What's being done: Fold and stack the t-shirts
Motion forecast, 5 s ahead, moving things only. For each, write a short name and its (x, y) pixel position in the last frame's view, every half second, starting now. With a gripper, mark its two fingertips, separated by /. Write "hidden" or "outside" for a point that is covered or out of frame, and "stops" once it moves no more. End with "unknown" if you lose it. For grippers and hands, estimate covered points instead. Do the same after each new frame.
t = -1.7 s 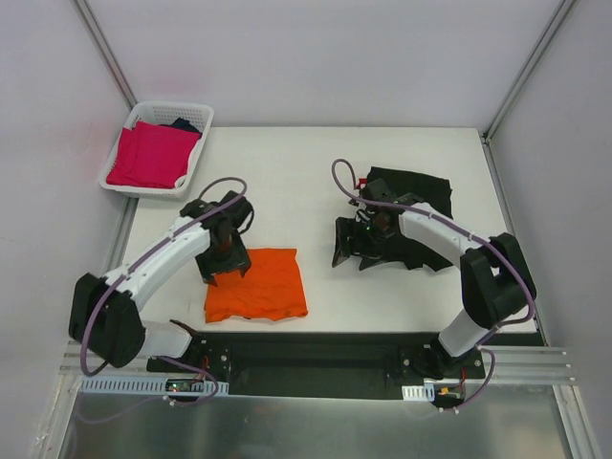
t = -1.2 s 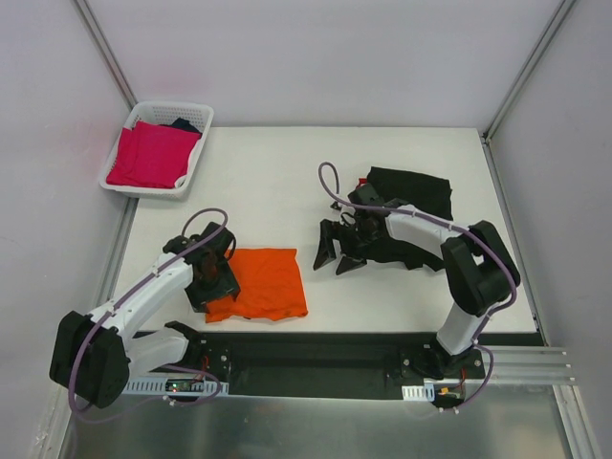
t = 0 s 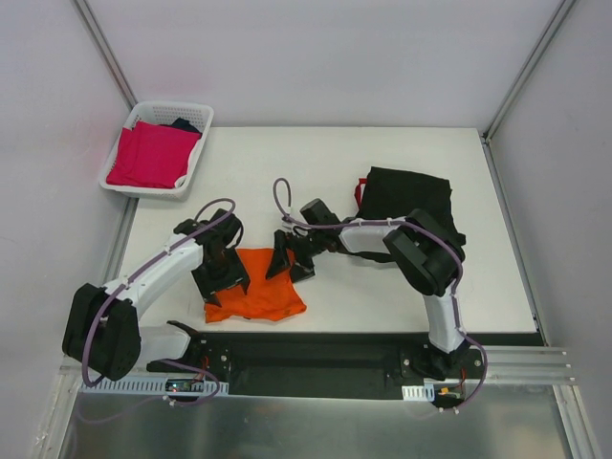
orange t-shirt: (253, 284) (253, 286) (265, 284) (281, 279) (291, 277) (294, 277) (297, 278) (303, 269) (312, 250) (318, 239) (326, 229)
robot's left gripper: (221, 303)/(243, 292) (218, 309)/(241, 297) (213, 307)/(240, 294) (214, 295)/(240, 282) (233, 285)/(256, 273) (257, 264)/(274, 252) (264, 268)/(265, 267) (267, 247)/(267, 247) (278, 238)/(279, 237) (282, 221)/(283, 221) (292, 216)/(292, 215)
robot's right gripper: (267, 278)/(284, 284) (278, 287)/(278, 287) (292, 286)/(293, 286) (311, 279)/(311, 279) (320, 278)/(321, 278) (324, 278)/(324, 279) (326, 278)/(326, 279) (329, 267)/(329, 267) (339, 242)/(339, 242) (341, 236)/(342, 237) (352, 225)/(353, 225)

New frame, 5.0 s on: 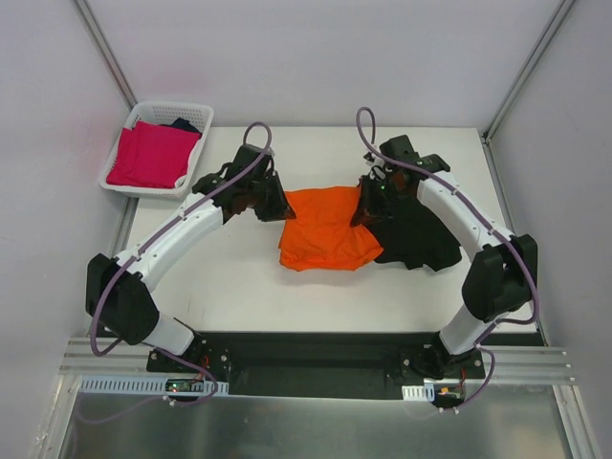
orange t-shirt: (327, 229) (352, 222) (371, 218) (386, 215) (399, 214) (406, 214) (410, 214) (410, 214) (410, 213) (408, 213) (404, 213)
robot's left gripper: (293, 215)/(294, 214) (313, 210)/(313, 210) (332, 199)/(333, 199) (345, 193)/(346, 193) (358, 197)/(360, 196) (369, 194)/(371, 194) (368, 199)/(371, 198) (352, 196)/(356, 195) (352, 199)/(356, 198) (344, 197)/(348, 196) (329, 216)/(332, 215)
robot's right gripper: (354, 225)/(355, 225) (383, 218)/(383, 218) (401, 214)/(401, 214) (419, 214)/(419, 214) (434, 215)/(434, 215) (445, 215)/(445, 216) (442, 213)/(442, 213) (436, 207)/(450, 215) (441, 185)/(469, 203) (416, 195)/(416, 195) (383, 205)/(383, 205)

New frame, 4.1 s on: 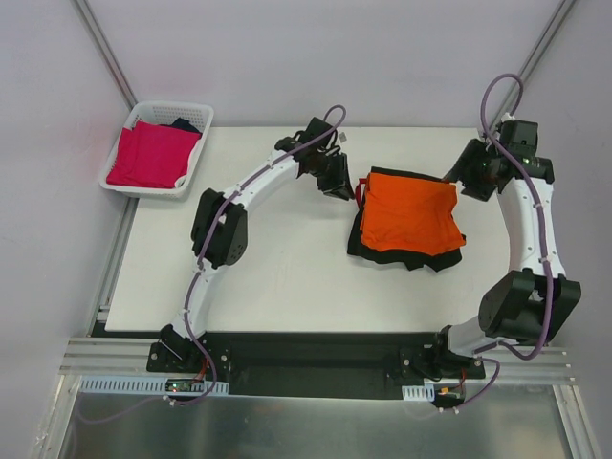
orange t-shirt: (410, 213) (407, 213) (403, 213) (405, 214) (433, 224) (462, 236) (481, 246) (486, 247) (494, 247) (501, 247) (504, 247)
black t-shirt: (405, 218) (404, 218) (403, 218) (406, 220) (432, 228) (460, 238) (479, 247) (484, 248) (491, 248) (498, 249) (500, 249)
red t-shirt: (400, 212) (399, 213) (398, 213) (401, 214) (425, 222) (450, 230) (464, 238) (468, 239) (475, 238) (482, 238) (484, 238)
robot's left gripper: (350, 197)/(355, 196) (339, 202)/(343, 201) (328, 219)/(331, 218) (332, 214)/(336, 214) (333, 214)/(337, 213) (340, 211)/(344, 210) (345, 213)/(349, 213) (343, 216)/(347, 216) stops
robot's right gripper: (445, 180)/(461, 191) (402, 200)/(402, 200) (382, 203)/(382, 203) (391, 206)/(391, 206) (423, 210)/(423, 210) (452, 229)/(452, 229) (464, 239)/(464, 239) (467, 238)/(467, 238) (475, 237)/(475, 237) (485, 239)/(485, 239) (480, 231)/(489, 242)

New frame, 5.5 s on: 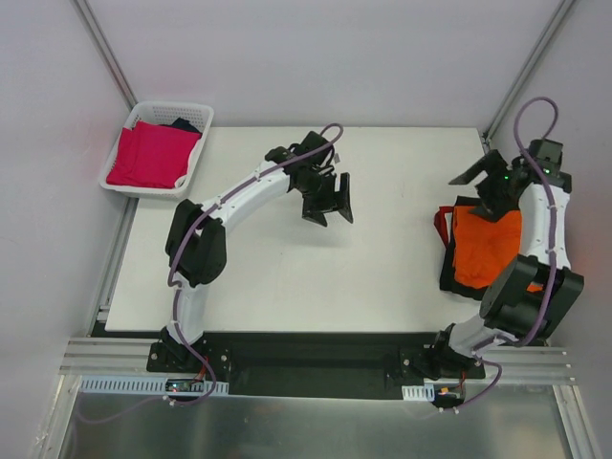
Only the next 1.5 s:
robot's left gripper: (328, 223)/(352, 219) (249, 251)/(286, 246) (216, 271)/(255, 265) (193, 279)/(231, 270)
robot's right gripper: (451, 184)/(469, 210) (373, 243)/(401, 253) (358, 279)/(391, 278) (355, 304)/(391, 298)

